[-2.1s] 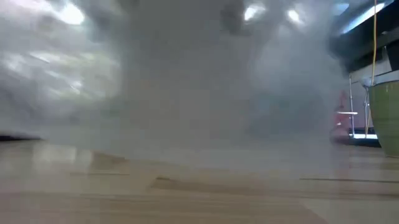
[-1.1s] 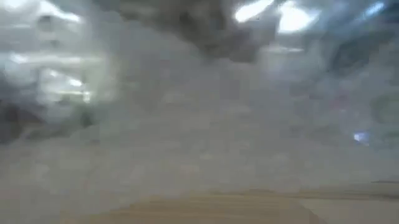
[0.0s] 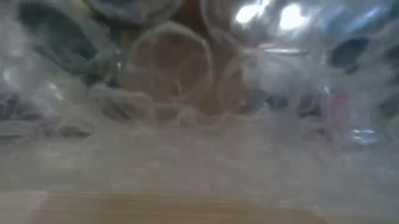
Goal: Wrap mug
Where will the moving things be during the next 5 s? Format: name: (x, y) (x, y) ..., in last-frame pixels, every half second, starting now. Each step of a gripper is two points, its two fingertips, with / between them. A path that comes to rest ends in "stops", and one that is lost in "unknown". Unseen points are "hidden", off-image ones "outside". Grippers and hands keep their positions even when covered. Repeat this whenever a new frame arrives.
bubble wrap sheet: (199, 115) (199, 134) (193, 171) (193, 171) (187, 166) (180, 161) (185, 168) (195, 175) (199, 177) stops
left gripper: (94, 62)/(84, 72) (59, 154)/(41, 154) (36, 62)/(26, 63) (107, 157)/(86, 167) (96, 113)/(81, 120) (84, 69)/(77, 72) (76, 54)/(70, 57) (37, 108)/(23, 112) outside outside outside
right gripper: outside outside (352, 100)/(382, 127) (353, 159)/(364, 166) (354, 161)/(366, 169) (355, 164)/(368, 171) (356, 165)/(370, 173) (357, 166)/(370, 173) outside outside outside

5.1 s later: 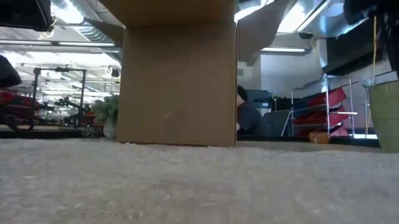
green mug with white handle: (391, 118) (391, 118) (344, 39) (281, 57) (219, 75) (156, 94) (150, 93) (146, 93) (154, 93) (166, 93) (166, 93)
left gripper: outside (11, 128)/(1, 129) (32, 123)/(19, 127) (28, 124)/(15, 128) (24, 125)/(11, 129) (20, 126)/(7, 129) (23, 130)/(10, 134) (33, 134)/(20, 137) (59, 133)/(47, 135) (47, 125)/(36, 129) (24, 123)/(13, 126)
right gripper: outside (395, 84)/(398, 103) (352, 6)/(344, 11) (289, 23)/(279, 29) (226, 40)/(214, 48) (163, 57)/(150, 66) outside outside outside outside outside

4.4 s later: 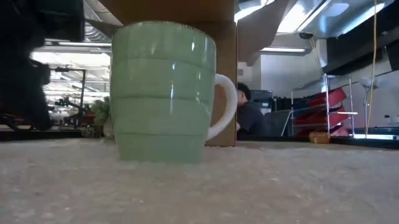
bubble wrap sheet: (199, 179) (199, 179) (201, 178) (216, 168) (242, 136) (236, 130) (231, 128) (231, 128) (231, 128) (175, 109) (159, 137)
green mug with white handle: (166, 93) (166, 93) (166, 93) (166, 93) (166, 93) (166, 93) (166, 93) (165, 92) (163, 91) (167, 91) (155, 91)
left gripper: (51, 126)/(41, 129) (29, 123)/(18, 126) (31, 112)/(20, 114) (56, 108)/(47, 112) (74, 83)/(56, 89) (100, 16)/(42, 28) (114, 23)/(78, 33) (126, 58)/(109, 61) (128, 65)/(113, 67) (140, 44)/(125, 50) (134, 34)/(115, 37)
right gripper: outside outside outside outside outside outside outside (193, 22)/(209, 28) (193, 19)/(209, 25) (199, 40)/(218, 50) (175, 31)/(193, 37)

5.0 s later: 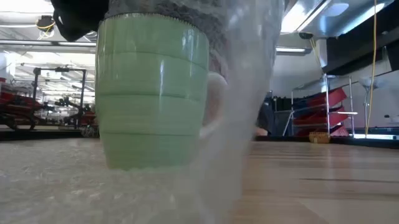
bubble wrap sheet: (159, 137) (142, 125) (126, 114) (109, 103) (118, 109) (231, 131) stops
green mug with white handle: (155, 91) (148, 89) (141, 86) (134, 84) (165, 78) (182, 92) stops
left gripper: (134, 34)/(115, 37) (125, 37)/(104, 43) (115, 40)/(92, 48) (106, 44)/(81, 53) (128, 40)/(109, 50) (156, 53)/(137, 62) (155, 45)/(131, 56) (152, 22)/(109, 38) (149, 57)/(123, 66) (147, 81)/(134, 85) (151, 63)/(136, 69)
right gripper: (175, 31)/(193, 37) (175, 30)/(206, 33) (175, 29)/(218, 29) (175, 28)/(231, 25) (234, 90)/(251, 100) (276, 131)/(303, 137) (269, 113)/(290, 115) (209, 31)/(228, 40) stops

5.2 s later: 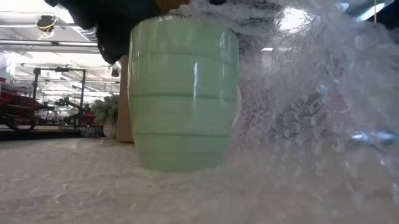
bubble wrap sheet: (234, 132) (234, 132) (234, 130) (233, 129) (232, 129) (232, 130) (223, 134) (202, 142) (181, 149) (177, 148) (175, 147)
green mug with white handle: (184, 93) (184, 93) (184, 90) (182, 90) (180, 91) (180, 91) (180, 91) (179, 92) (178, 93) (171, 93) (166, 93)
left gripper: (153, 56)/(137, 62) (107, 98)/(101, 102) (158, 58)/(143, 63) (164, 47)/(147, 53) (159, 56)/(143, 62) (159, 56)/(143, 62) (151, 61)/(137, 67) (133, 73)/(122, 79) (114, 85)/(107, 91) (108, 59)/(101, 64) (110, 36)/(101, 39)
right gripper: (209, 31)/(228, 40) (209, 31)/(228, 40) (213, 29)/(231, 39) (214, 30)/(232, 39) (212, 31)/(231, 40) (213, 30)/(233, 39) (212, 32)/(232, 41) (204, 43)/(224, 50) (196, 53)/(215, 59) (190, 50)/(208, 56) (185, 47)/(203, 53)

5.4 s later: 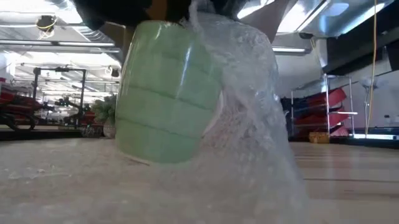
bubble wrap sheet: (178, 147) (159, 145) (151, 143) (149, 143) (148, 143) (143, 142) (134, 140) (124, 135) (115, 128) stops
green mug with white handle: (170, 93) (160, 94) (150, 96) (148, 96) (148, 96) (147, 96) (148, 96) (148, 96) (140, 96) stops
left gripper: (156, 28)/(142, 31) (143, 19)/(131, 26) (146, 24)/(134, 27) (147, 26)/(134, 29) (144, 38)/(129, 41) (141, 44)/(125, 48) (142, 46)/(126, 50) (139, 47)/(123, 52) (107, 41)/(92, 47) (25, 19)/(12, 22) outside
right gripper: (190, 47)/(209, 53) (175, 47)/(193, 53) (162, 44)/(180, 49) (159, 44)/(178, 49) (159, 44)/(178, 49) (157, 44)/(176, 49) (158, 45)/(176, 50) (155, 41)/(176, 45) (166, 33)/(187, 35) (277, 54)/(284, 56) (309, 113)/(319, 119)

